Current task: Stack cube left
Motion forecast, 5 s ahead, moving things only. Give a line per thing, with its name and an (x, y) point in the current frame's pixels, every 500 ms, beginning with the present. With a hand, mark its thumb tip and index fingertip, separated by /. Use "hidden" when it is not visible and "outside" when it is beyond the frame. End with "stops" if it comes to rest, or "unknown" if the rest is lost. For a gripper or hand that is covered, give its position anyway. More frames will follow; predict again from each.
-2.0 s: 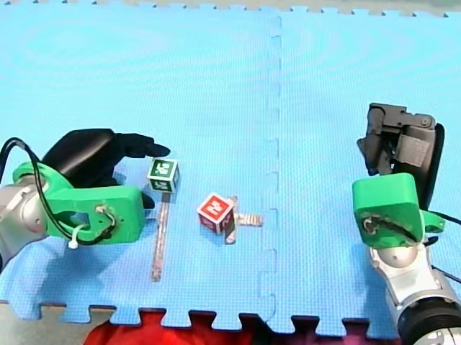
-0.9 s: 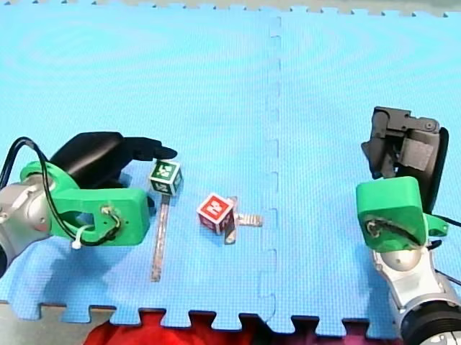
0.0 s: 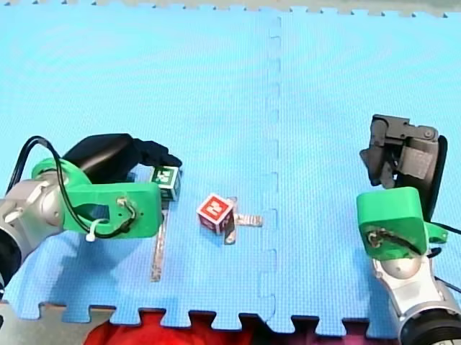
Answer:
green cube with white markers: (165, 183) (162, 189) (161, 188) (164, 151) (165, 142) (182, 153) (204, 176) (209, 192) (207, 200) stops
left robot hand: (164, 205)/(181, 164) (166, 209)/(178, 172) (163, 209)/(177, 171) (161, 171)/(185, 133) (161, 161)/(186, 122) (177, 172)/(205, 134) (197, 195)/(229, 161) (202, 209)/(235, 176) (199, 217)/(233, 186) (195, 220)/(229, 189) (197, 218)/(228, 187)

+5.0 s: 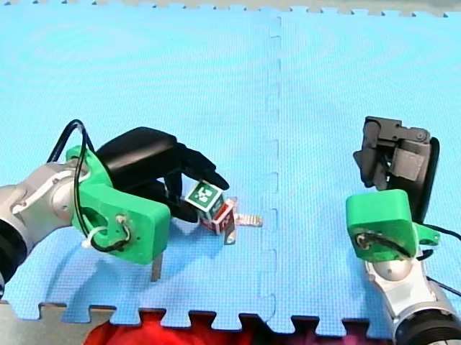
green cube with white markers: (205, 201) (210, 195) stops
left robot hand: (197, 218)/(228, 187) (202, 213)/(233, 181) (205, 208)/(235, 177) (202, 215)/(234, 182) (204, 214)/(238, 180) (205, 215)/(241, 175) (202, 211)/(243, 144) (188, 205)/(230, 134) (130, 183)/(154, 115) (132, 169)/(143, 97) (145, 168)/(150, 94)
right robot hand: (355, 155)/(369, 184) (354, 157)/(368, 186) (354, 157)/(367, 187) (354, 156)/(368, 185) (356, 156)/(370, 185) (357, 157)/(370, 187) (358, 157)/(372, 188) (360, 161)/(374, 191) (366, 162)/(380, 192) (373, 161)/(387, 191) (374, 163)/(389, 192)

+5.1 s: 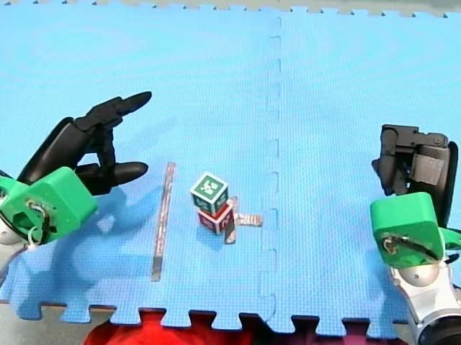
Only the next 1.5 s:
left robot hand: (147, 168)/(151, 94) (152, 172)/(158, 101) (158, 176)/(166, 107) (159, 176)/(171, 111)
right robot hand: (374, 163)/(389, 192) (380, 168)/(396, 196) (387, 172)/(402, 200) (393, 175)/(409, 203)

